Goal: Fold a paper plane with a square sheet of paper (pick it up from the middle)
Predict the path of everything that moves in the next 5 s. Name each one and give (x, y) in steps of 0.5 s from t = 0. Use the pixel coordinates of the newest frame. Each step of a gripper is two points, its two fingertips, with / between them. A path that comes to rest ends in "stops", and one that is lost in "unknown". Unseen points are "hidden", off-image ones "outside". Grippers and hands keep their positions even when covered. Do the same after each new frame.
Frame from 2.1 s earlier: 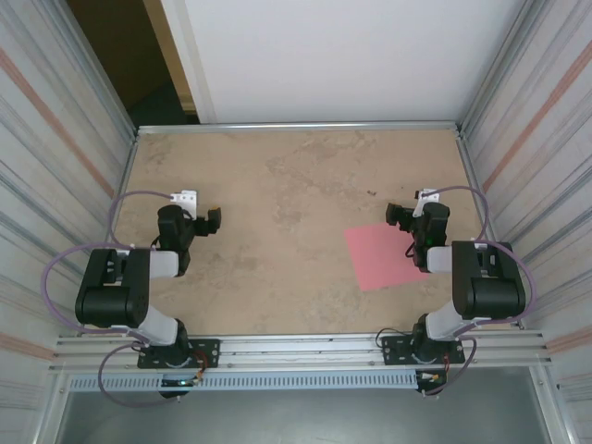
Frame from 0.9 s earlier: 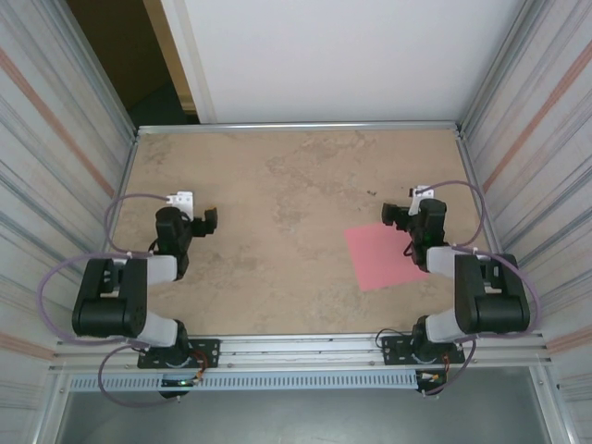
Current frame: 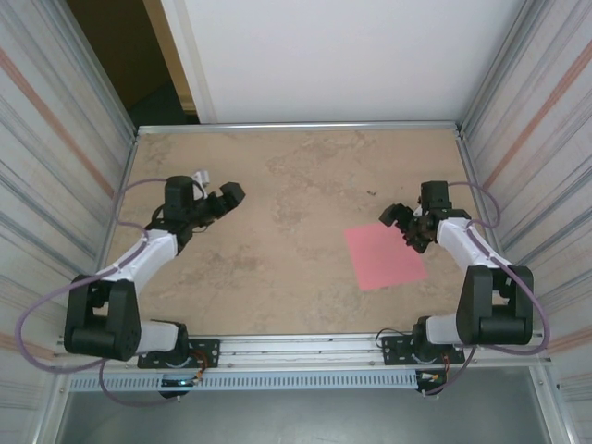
pink paper sheet: (385, 254) (363, 254) (342, 254) (329, 254) (329, 253) (324, 253) (312, 250) (311, 249) (307, 246) (303, 243) (306, 241)
robot's left gripper: (224, 206)/(243, 192) (260, 221)/(276, 207) (262, 222)/(276, 209) (284, 239)/(295, 231) (302, 246)/(312, 239) (295, 239)/(305, 233) (292, 236)/(304, 230) (291, 245)/(309, 238) (290, 245)/(307, 236) (290, 244)/(307, 234) (293, 241)/(302, 237)
robot's right gripper: (384, 221)/(406, 239) (380, 234)/(400, 253) (335, 232)/(353, 250) (335, 217)/(351, 229) (339, 227)/(353, 235) (338, 232)/(352, 243) (334, 232)/(347, 241) (330, 241)/(342, 248) (326, 241)/(336, 247) (313, 238)/(322, 243) (312, 237)/(321, 243)

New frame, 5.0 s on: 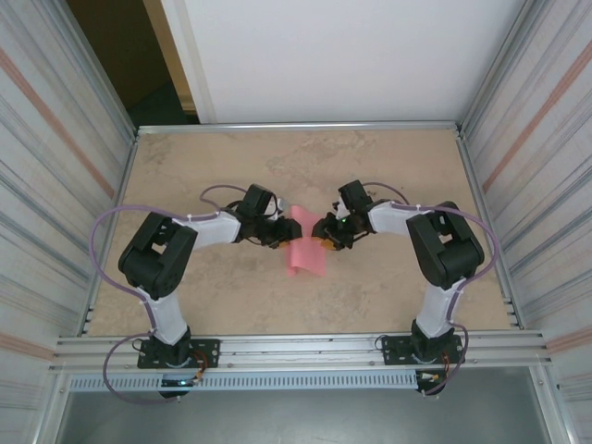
pink paper sheet: (306, 241) (306, 211) (306, 195) (306, 198) (303, 198) (330, 199) (327, 231) (308, 241) stops
robot's left gripper: (293, 240)/(302, 237) (295, 214)/(299, 211) (295, 194)/(298, 191) (295, 196)/(298, 193) (289, 200)/(293, 195) (251, 222)/(267, 203) (248, 225)/(265, 208) (262, 234)/(278, 220) (282, 240)/(299, 234) (290, 243)/(303, 241) (293, 243)/(304, 241)
robot's right gripper: (313, 237)/(321, 243) (334, 203)/(345, 216) (318, 199)/(325, 210) (318, 195)/(322, 202) (318, 198)/(318, 199) (341, 190)/(341, 190) (311, 209)/(311, 209) (302, 232)/(302, 232) (311, 239)/(311, 240) (315, 244)/(315, 244) (315, 243)/(315, 243)

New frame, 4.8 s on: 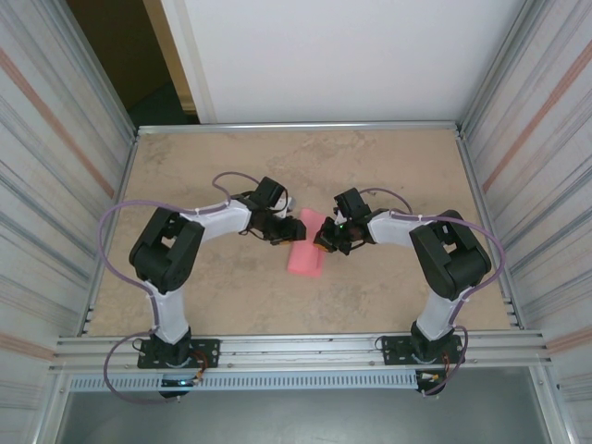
robot's left gripper: (293, 241)/(305, 239) (294, 243)/(303, 241) (293, 244)/(303, 244) (293, 247)/(303, 247) stops
robot's right gripper: (315, 244)/(315, 244) (315, 243)/(315, 243) (335, 239)/(341, 244) (347, 233)/(354, 239) (350, 231)/(357, 238) (350, 231)/(356, 238) (345, 233)/(352, 239) (331, 239)/(337, 244) (319, 239)/(321, 241) (318, 244)/(318, 245) (316, 245)/(316, 245)

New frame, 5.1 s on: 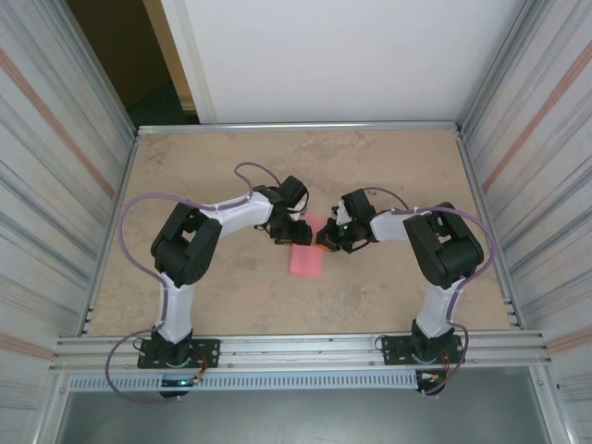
robot's left gripper: (292, 244)/(306, 245) (303, 223)/(309, 222) (313, 241)/(313, 241) (308, 248)/(308, 248) (294, 250)/(295, 249) (292, 243)/(293, 243) (297, 241)/(298, 241) (288, 231)/(289, 231) (295, 232)/(296, 231) (282, 219)/(283, 218) (297, 223)/(298, 222)

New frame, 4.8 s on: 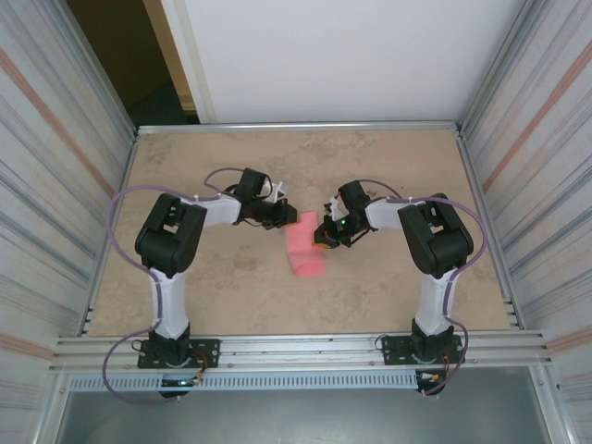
robot's left gripper: (299, 221)/(299, 220) (285, 215)/(286, 214) (294, 221)/(295, 220) (302, 255)/(302, 254) (285, 256)/(285, 256) (305, 259)/(306, 259) (287, 269)/(288, 269) (304, 262)/(304, 261) (296, 274)/(297, 274) (288, 266)/(289, 266) (291, 239)/(296, 236)

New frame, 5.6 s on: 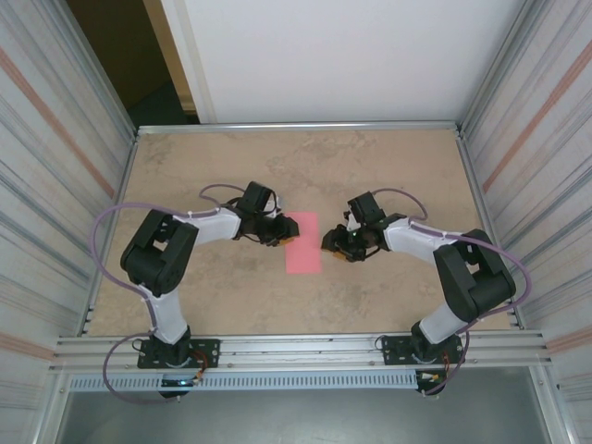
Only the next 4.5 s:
robot's right gripper: (323, 248)/(333, 253) (320, 261)/(329, 266) (317, 264)/(324, 268) (317, 267)/(323, 270) (316, 264)/(320, 266) (317, 263)/(318, 264) (322, 264)/(322, 264) (318, 261)/(318, 261) (302, 249)/(302, 249) (300, 248)/(301, 248)

